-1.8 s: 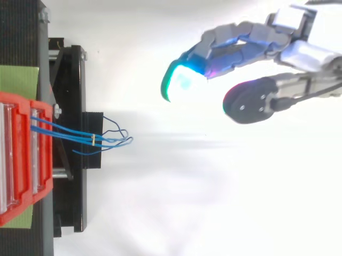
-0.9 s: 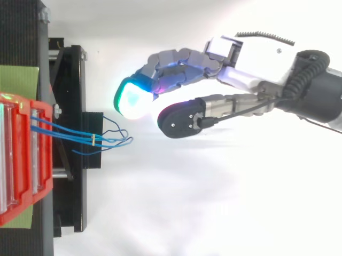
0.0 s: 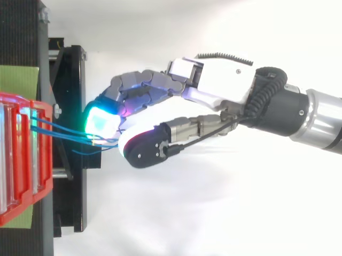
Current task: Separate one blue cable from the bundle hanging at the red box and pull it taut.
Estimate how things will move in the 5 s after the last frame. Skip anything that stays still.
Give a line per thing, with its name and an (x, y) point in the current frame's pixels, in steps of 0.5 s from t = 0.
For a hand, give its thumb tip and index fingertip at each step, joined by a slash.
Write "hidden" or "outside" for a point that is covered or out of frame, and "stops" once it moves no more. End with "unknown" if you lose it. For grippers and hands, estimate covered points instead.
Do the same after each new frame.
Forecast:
blue cable: (92, 135) (93, 135) (94, 135) (95, 139) (97, 144) (98, 148) (100, 151) (103, 152) (104, 151) stops
blue cable: (91, 140) (92, 140) (93, 140) (94, 145) (96, 149) (97, 152) (98, 156) (100, 161) stops
blue cable: (90, 143) (90, 143) (90, 143) (90, 146) (91, 149) (90, 153) (90, 157) stops
robot hand: (122, 151)/(98, 141) (121, 165)/(96, 147) (119, 165)/(98, 150) (115, 165)/(101, 157) (114, 169)/(103, 162) (116, 176)/(107, 165) (119, 183)/(110, 167) (123, 190)/(113, 167) (124, 190)/(115, 167) (122, 183)/(116, 167) (124, 184)/(118, 166)

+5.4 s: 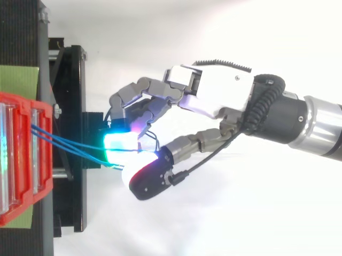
blue cable: (106, 149) (108, 143) (115, 132) (123, 119) (123, 120) (122, 116) (121, 111) (121, 111) (121, 112) (122, 112) (123, 115)
blue cable: (103, 162) (106, 157) (111, 146) (118, 132) (118, 133) (118, 131) (119, 130) (119, 130) (119, 130) (119, 128) (115, 128)
blue cable: (90, 158) (90, 157) (90, 156) (91, 154) (90, 149) (90, 148) (91, 148) (91, 147) (91, 147) stops
robot hand: (127, 186)/(119, 165) (129, 164)/(125, 162) (131, 147)/(130, 150) (132, 130)/(135, 133) (134, 134)/(135, 132) (134, 122)/(134, 131) (132, 113)/(135, 130) (133, 117)/(135, 129) (133, 117)/(135, 128) (130, 110)/(136, 126) (133, 113)/(134, 122)

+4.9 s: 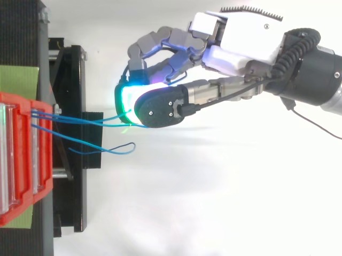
blue cable: (123, 114) (123, 118) (123, 120) (124, 122) (124, 122) (125, 122) (126, 123) stops
blue cable: (119, 125) (98, 141) stops
robot hand: (133, 111)/(135, 122) (134, 119)/(134, 122) (134, 122)/(134, 124) (135, 126)/(136, 126) (136, 126)/(137, 126) (136, 126)/(139, 126) (137, 128)/(140, 126) (137, 130)/(142, 126) stops

